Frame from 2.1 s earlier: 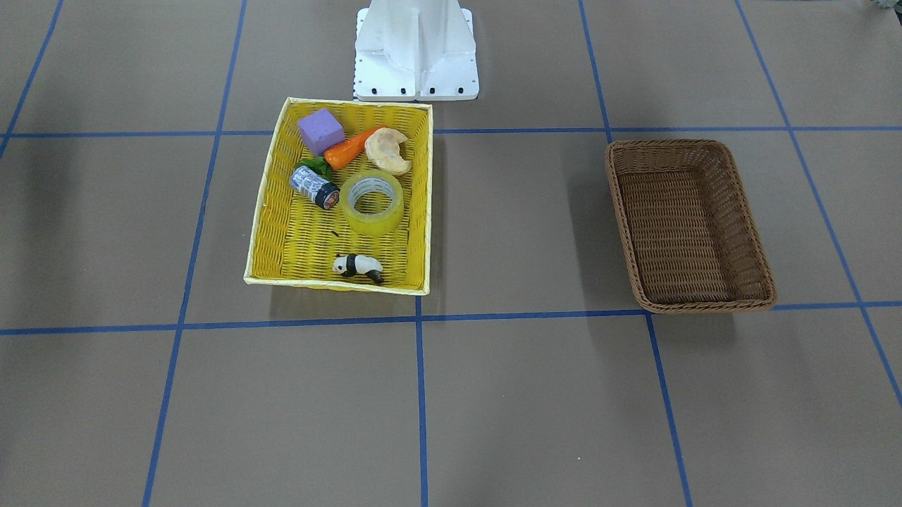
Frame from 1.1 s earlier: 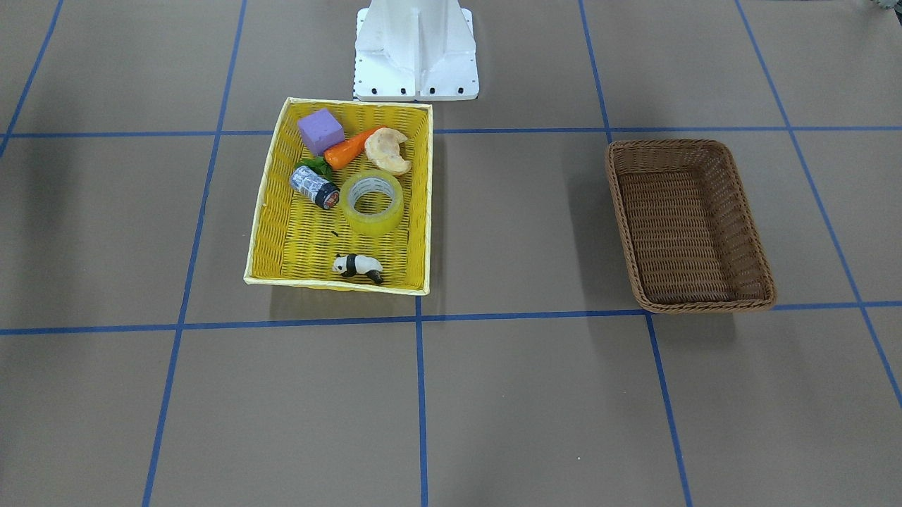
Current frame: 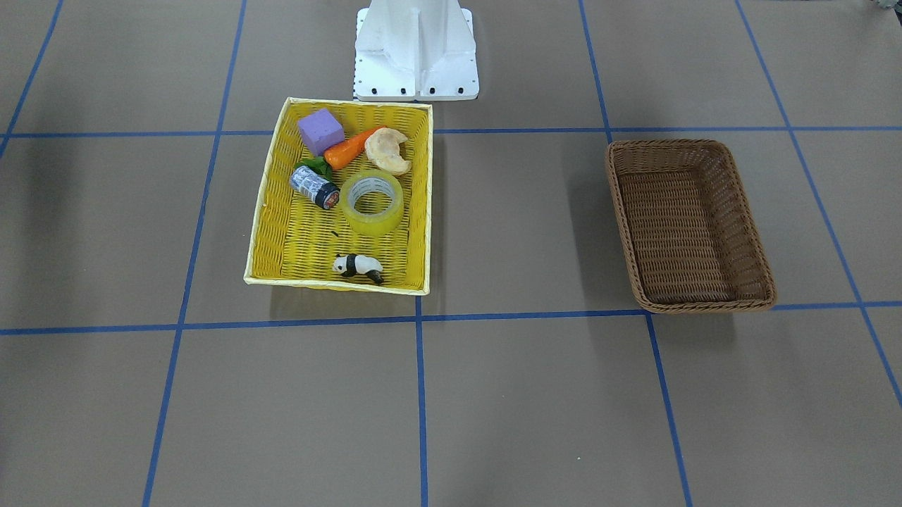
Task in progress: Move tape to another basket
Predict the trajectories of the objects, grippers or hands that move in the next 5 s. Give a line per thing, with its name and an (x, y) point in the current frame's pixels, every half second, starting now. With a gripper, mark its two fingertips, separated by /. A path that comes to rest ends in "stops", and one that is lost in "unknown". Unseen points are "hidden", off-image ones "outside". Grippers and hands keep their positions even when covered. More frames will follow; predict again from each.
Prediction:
robot's left gripper: outside outside outside outside/(901, 199) outside/(894, 193) outside/(881, 199) outside/(863, 204) stops
robot's right gripper: outside outside outside outside (14, 222)/outside (148, 217)/(93, 243) (286, 192)/(247, 219) (352, 183)/(317, 209) (364, 197)/(331, 222) (370, 201)/(337, 226) (365, 209)/(355, 217)

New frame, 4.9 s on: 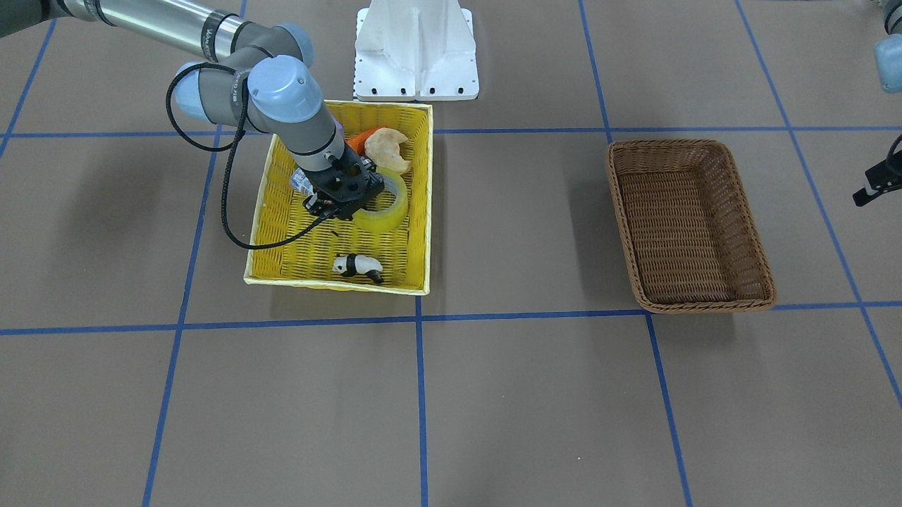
yellow tape roll: (378, 200) (398, 182) (419, 164) (439, 147) (452, 138) (463, 131) (474, 121) (477, 95) (481, 69) (484, 58) (487, 59)
robot's left gripper: outside/(859, 202) (901, 209)/(853, 199) (878, 208)/(836, 197) (831, 228)/(789, 210) (791, 236)/(754, 213) (735, 233)/(706, 207) (635, 182)/(627, 161) (547, 130)/(550, 107) (525, 87)/(534, 65) (508, 66)/(517, 45) (500, 58)/(509, 38)
robot's right gripper: (368, 205)/(349, 220) (369, 203)/(359, 209) (381, 188)/(370, 192) (422, 160)/(413, 164) (451, 140)/(444, 144) (458, 140)/(451, 145) (467, 136)/(461, 141) (479, 107)/(474, 112) (479, 79)/(476, 85) (481, 72)/(479, 78) (485, 74)/(483, 81)

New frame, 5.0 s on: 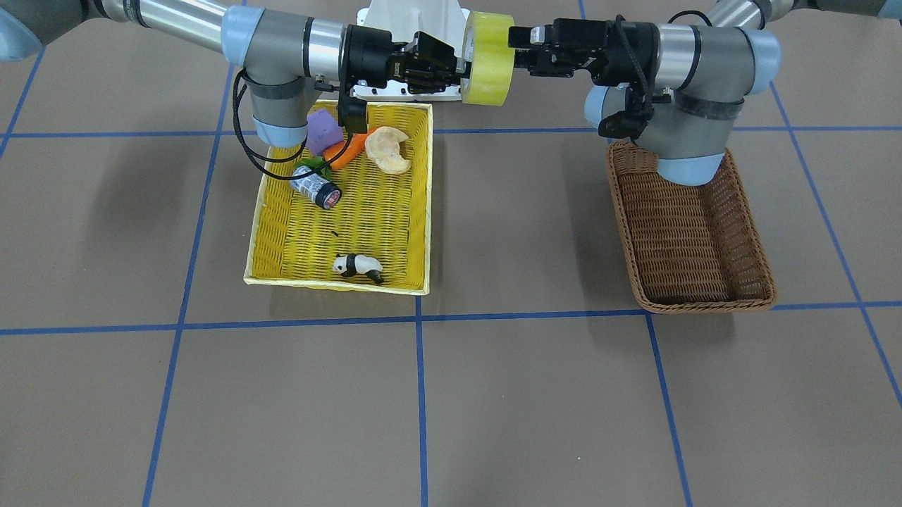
yellow tape roll: (488, 59) (492, 57) (496, 55) (500, 52) (571, 108) (648, 169) (710, 212) (763, 246) (803, 273) (765, 254) (726, 235)
robot's left gripper: (500, 57)/(508, 37) (493, 50)/(500, 35) (493, 47)/(496, 40) (499, 44)/(502, 38) (560, 87)/(564, 79) (637, 167)/(635, 160) (719, 207)/(715, 202) (752, 235)/(746, 231) (785, 262)/(773, 256) (744, 226)/(732, 224) (690, 215)/(678, 215)
robot's right gripper: (486, 75)/(483, 81) (488, 77)/(485, 84) (488, 76)/(483, 88) (471, 78)/(462, 103) (390, 125)/(379, 156) (281, 180)/(265, 208) (155, 236)/(122, 261) (79, 256)/(31, 280) (60, 260)/(10, 282) (48, 261)/outside (24, 262)/outside

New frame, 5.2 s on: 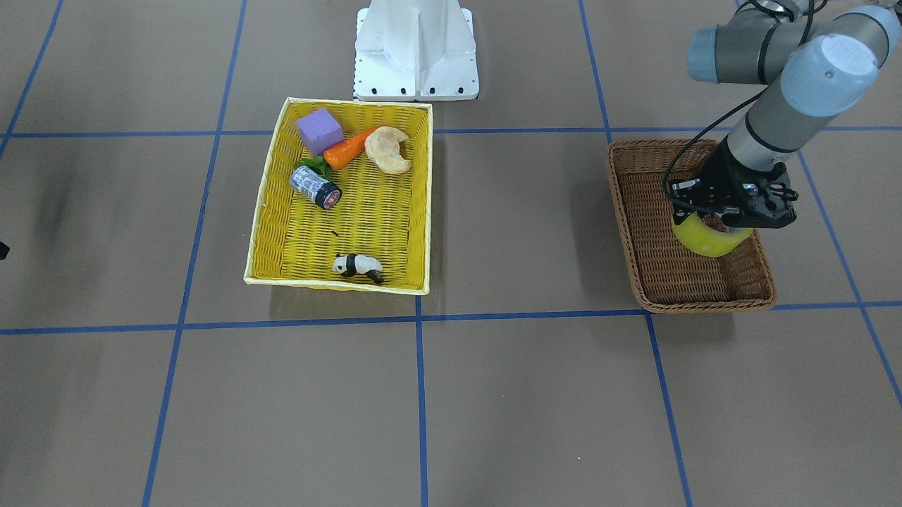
yellow tape roll: (712, 228) (704, 237) (696, 242) (688, 246) stops
robot's left gripper: (689, 220)/(677, 219) (686, 231)/(674, 231) (680, 240)/(669, 241) (676, 241)/(664, 241) (706, 238)/(658, 236) (823, 247)/(767, 238) outside/(873, 226) outside outside outside outside
robot's right gripper: (11, 256)/outside outside outside outside outside outside outside outside outside outside outside

